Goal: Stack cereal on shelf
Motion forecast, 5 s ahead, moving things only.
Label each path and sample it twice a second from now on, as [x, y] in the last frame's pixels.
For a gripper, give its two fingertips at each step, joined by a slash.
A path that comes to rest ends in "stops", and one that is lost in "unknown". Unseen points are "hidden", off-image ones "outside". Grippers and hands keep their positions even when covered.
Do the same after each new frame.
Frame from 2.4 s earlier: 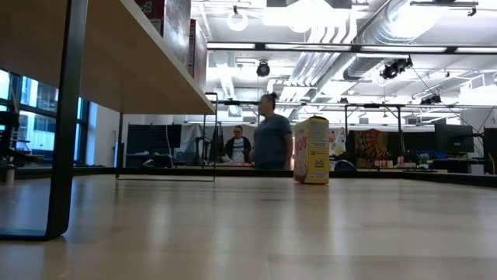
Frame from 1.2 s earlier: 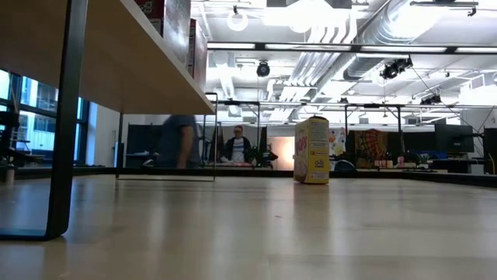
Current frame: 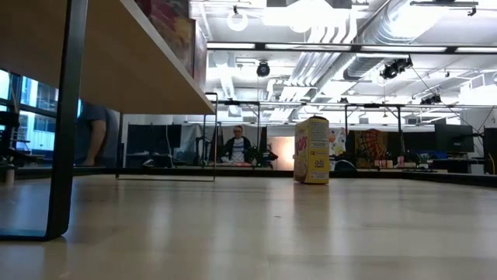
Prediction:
robot's left gripper: outside outside outside [88, 23]/[83, 12] [87, 23]/[79, 10] outside outside outside outside [78, 18]/[78, 18] [51, 37]/[51, 37]

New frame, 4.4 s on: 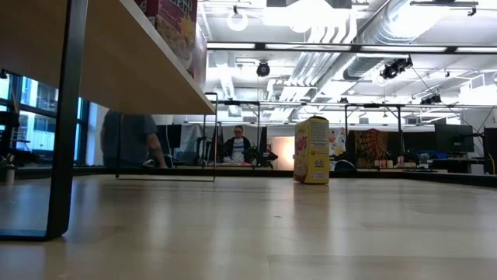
purple Raisin Bran cereal box: [171, 24] [171, 24] [171, 24] [171, 24] [171, 24] [171, 24] [171, 24] [170, 23] [167, 22] [163, 20] [162, 19]
robot's left gripper: outside [50, 37]/[50, 37] [46, 20]/[46, 20] [53, 4]/[53, 4] outside outside [91, 0]/[91, 0] [98, 0]/[98, 0] outside stops
robot's right gripper: outside outside outside outside [287, 59]/[288, 59] [231, 60]/[231, 60] [208, 33]/[208, 33] [190, 25]/[190, 25] [194, 38]/[194, 38] [183, 40]/[183, 40] [213, 46]/[213, 46]

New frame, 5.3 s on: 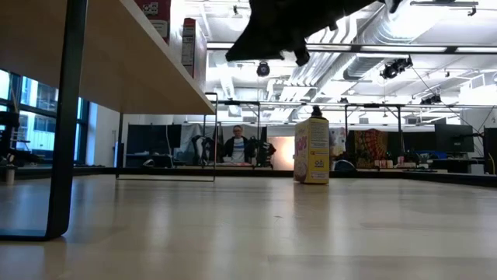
robot's right gripper: [228, 56]/[228, 56] [277, 71]/[289, 74] [299, 103]/[322, 105] [297, 110]/[320, 113] [297, 124]/[320, 126] [300, 132]/[321, 133] [309, 133]/[318, 133] outside outside outside outside

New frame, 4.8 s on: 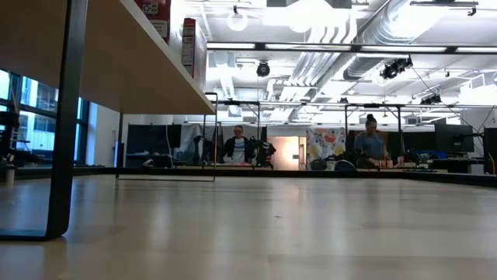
robot's right gripper: outside outside outside outside outside [267, 35]/[267, 37] [198, 19]/[198, 20] outside outside outside outside

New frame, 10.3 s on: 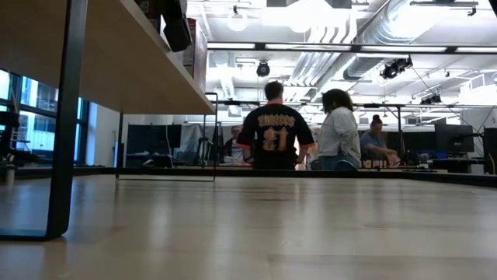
robot's right gripper: outside outside [304, 15]/[304, 15] outside outside outside outside outside outside outside outside

